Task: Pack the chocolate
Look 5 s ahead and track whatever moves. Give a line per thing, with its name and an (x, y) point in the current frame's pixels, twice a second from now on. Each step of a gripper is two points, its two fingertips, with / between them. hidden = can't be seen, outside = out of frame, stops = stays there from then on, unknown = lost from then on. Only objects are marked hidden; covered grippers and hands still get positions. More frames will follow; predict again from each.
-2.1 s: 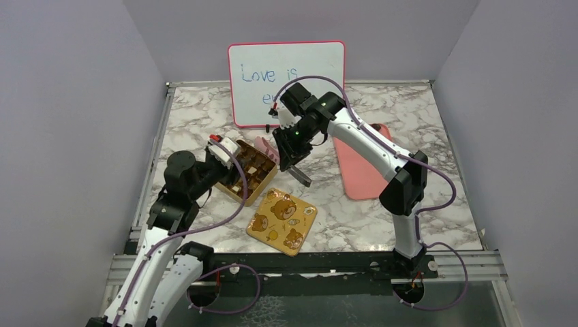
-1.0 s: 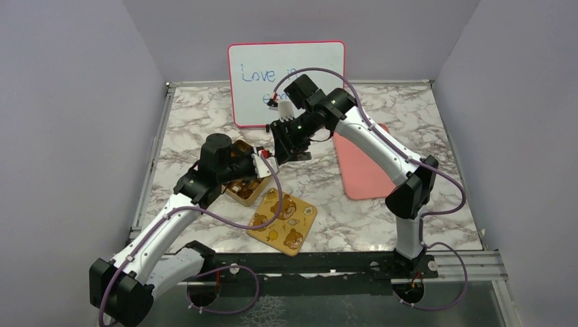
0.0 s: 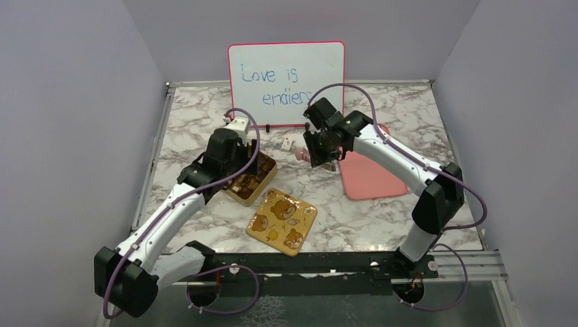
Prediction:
robot's left gripper: (237, 156)/(258, 160) (224, 172)/(240, 166) (219, 187)/(234, 178) (230, 208)/(242, 199) (239, 228)/(250, 216) (244, 223)/(253, 212) (249, 223)/(257, 214) (255, 225)/(265, 217) stops
robot's right gripper: (313, 165)/(321, 163) (316, 162)/(324, 159) (316, 182)/(328, 178) (300, 170)/(323, 162) (302, 196)/(325, 196) (294, 204)/(317, 207) (288, 213)/(310, 221) (294, 204)/(315, 214) (293, 213)/(315, 221) (293, 200)/(310, 209) (292, 193)/(304, 202)

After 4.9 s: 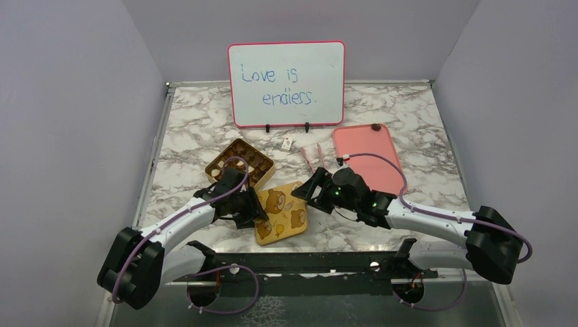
yellow bear-print tin lid: (281, 213) (277, 213) (273, 212) (273, 217) (273, 221) (274, 221) (274, 217) (269, 218) (277, 217) (305, 217) (305, 217)
robot's left gripper: (259, 224)/(269, 218) (258, 224)/(268, 218) (263, 209)/(273, 203) (267, 209)/(276, 204) (247, 224)/(259, 216) (244, 234)/(253, 225) (249, 234)/(257, 227) (250, 240)/(258, 234) (256, 227)/(262, 223) (256, 220)/(263, 214) (243, 196)/(253, 189)
robot's right gripper: (291, 193)/(304, 202) (292, 191)/(302, 201) (284, 191)/(292, 201) (276, 201)/(285, 209) (280, 207)/(298, 206) (276, 208)/(292, 206) (275, 194)/(287, 197) (272, 193)/(280, 196) (265, 218)/(269, 218) (267, 215)/(277, 213) (283, 211)/(289, 209)

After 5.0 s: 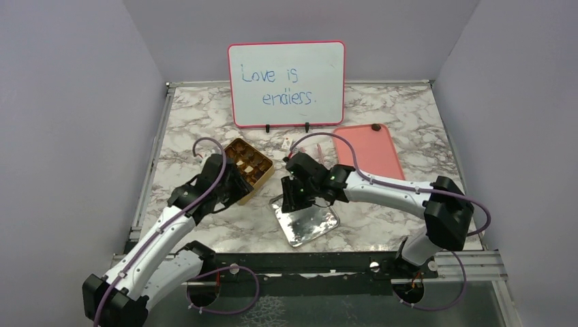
yellow bear-print tin lid: (305, 217) (305, 217) (305, 217) (299, 212) (294, 203) (294, 191) (294, 180) (286, 162) (274, 149) (269, 156) (278, 145)
robot's left gripper: (242, 194)/(252, 188) (201, 174)/(212, 165) (199, 178)/(210, 170) (200, 173)/(208, 171) (248, 178)/(255, 194) (260, 177)/(262, 197) (262, 183)/(263, 192) (267, 168)/(268, 170) (246, 154)/(248, 154) (250, 152)/(251, 152) (256, 139)/(257, 139)
robot's right gripper: (283, 211)/(288, 210) (275, 222)/(281, 220) (276, 222)/(280, 221) (272, 218)/(272, 218) (278, 205)/(278, 205) (273, 208)/(273, 208) (270, 199)/(270, 199) (277, 124)/(294, 125) (278, 121)/(296, 123) (307, 133)/(316, 135) (308, 144)/(308, 139)

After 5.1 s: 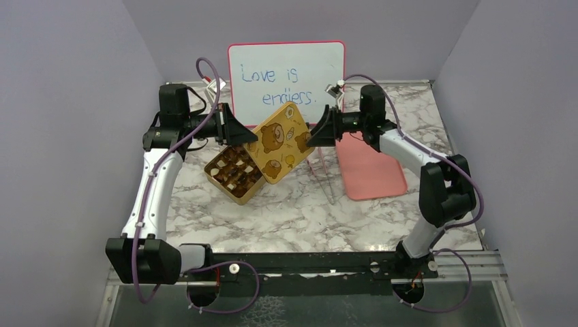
yellow bear-print tin lid: (280, 142) (281, 140) (277, 131) (259, 126) (237, 141) (235, 154) (234, 163) (237, 162) (238, 166) stops
robot's left gripper: (257, 136)/(257, 136) (256, 132)/(257, 132) (214, 124)/(229, 120) (177, 133)/(191, 119) (170, 150)/(183, 134) (190, 158)/(201, 145) (200, 169)/(212, 156) (203, 166)/(215, 152) (198, 155)/(209, 142) (205, 163)/(214, 152) (207, 169)/(215, 159)
robot's right gripper: (308, 144)/(306, 139) (308, 148)/(307, 147) (303, 137)/(303, 137) (282, 134)/(283, 134) (258, 140)/(259, 141) (252, 158)/(253, 159) (254, 156)/(255, 158) (259, 159)/(260, 160) stops

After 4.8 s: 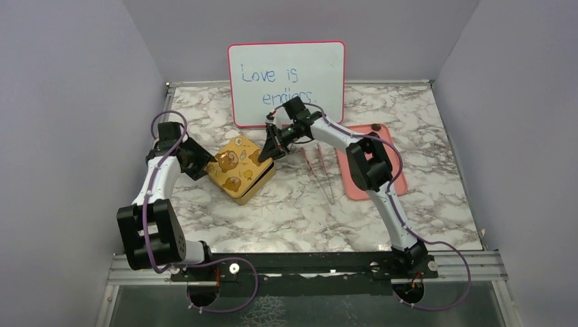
robot's left gripper: (208, 170)/(216, 160) (208, 171)/(217, 158) (217, 169)/(222, 162) (221, 167)/(226, 160) (231, 160)/(238, 152) (237, 150)/(245, 142) (229, 132)/(233, 127) (224, 158)/(225, 157) (238, 127)/(240, 125) (254, 142)/(256, 140) (250, 120)/(262, 111)
robot's right gripper: (260, 161)/(261, 162) (263, 162)/(264, 163) (266, 161)/(270, 164) (275, 154)/(284, 158) (272, 163)/(278, 165) (279, 168)/(284, 168) (278, 146)/(278, 146) (269, 162)/(269, 162) (271, 162)/(271, 162) (276, 167)/(276, 167) (280, 143)/(296, 141)

